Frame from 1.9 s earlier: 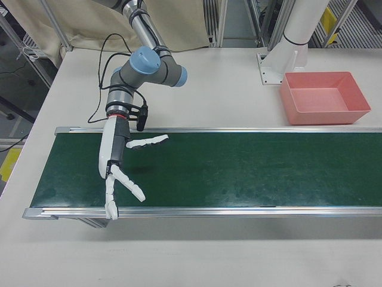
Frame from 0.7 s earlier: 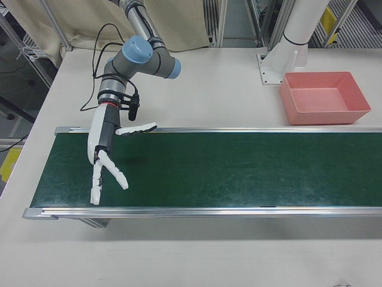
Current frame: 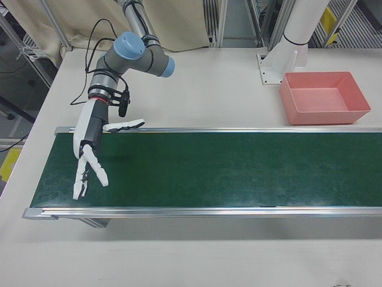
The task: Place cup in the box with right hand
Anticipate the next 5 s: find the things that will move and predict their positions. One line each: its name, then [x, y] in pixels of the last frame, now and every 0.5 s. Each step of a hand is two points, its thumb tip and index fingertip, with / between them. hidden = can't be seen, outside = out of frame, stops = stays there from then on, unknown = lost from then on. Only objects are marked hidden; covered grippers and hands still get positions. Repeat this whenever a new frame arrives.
white five-fingered robot hand: [144, 121]/[106, 185] [132, 118]/[94, 182] [125, 116]/[87, 181] [126, 116]/[89, 182] [127, 116]/[90, 183] [126, 117]/[88, 184] [126, 120]/[82, 187] [128, 122]/[79, 194] [132, 124]/[81, 199] [143, 126]/[97, 200] [153, 129]/[113, 202]

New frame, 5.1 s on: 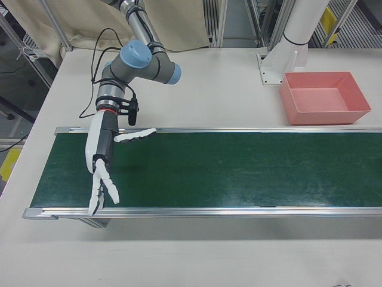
blue plastic cup: hidden [381, 155] [374, 155] [363, 154] [350, 154] [330, 154] [311, 154] [292, 154] [275, 154] [258, 154] [238, 154]
white five-fingered robot hand: [156, 130]/[117, 202] [160, 133]/[122, 202] [164, 134]/[127, 201] [166, 134]/[132, 199] [169, 134]/[136, 198] [170, 133]/[139, 197] [171, 133]/[141, 197] [173, 133]/[144, 197] [176, 133]/[147, 196] [178, 133]/[151, 196] [181, 132]/[155, 196]

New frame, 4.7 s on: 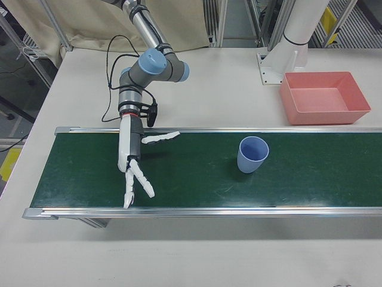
blue plastic cup: [252, 154] [230, 154] [209, 154] [194, 155] [179, 155] [170, 156] [196, 138] [244, 103] [274, 85] [297, 74] [320, 63]
white five-fingered robot hand: [179, 133]/[152, 196] [182, 132]/[157, 195] [185, 132]/[162, 195] [187, 133]/[164, 195] [189, 134]/[166, 194] [188, 144]/[174, 188] [206, 131]/[211, 161] [241, 91]/[267, 122] [268, 73]/[298, 101] [292, 63]/[320, 86] [317, 53]/[341, 71]

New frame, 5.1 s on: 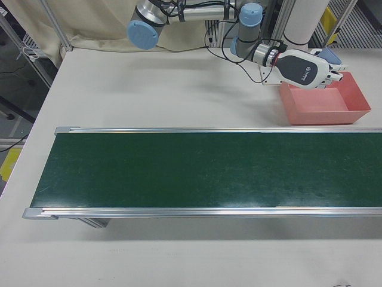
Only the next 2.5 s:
blue plastic cup: [325, 60] [317, 79] [308, 97] [307, 105] stops
white five-fingered robot hand: [322, 50]/[346, 67] [322, 52]/[346, 70] [321, 53]/[346, 73] [316, 57]/[341, 79] [275, 83]/[287, 114] [219, 118]/[211, 161]

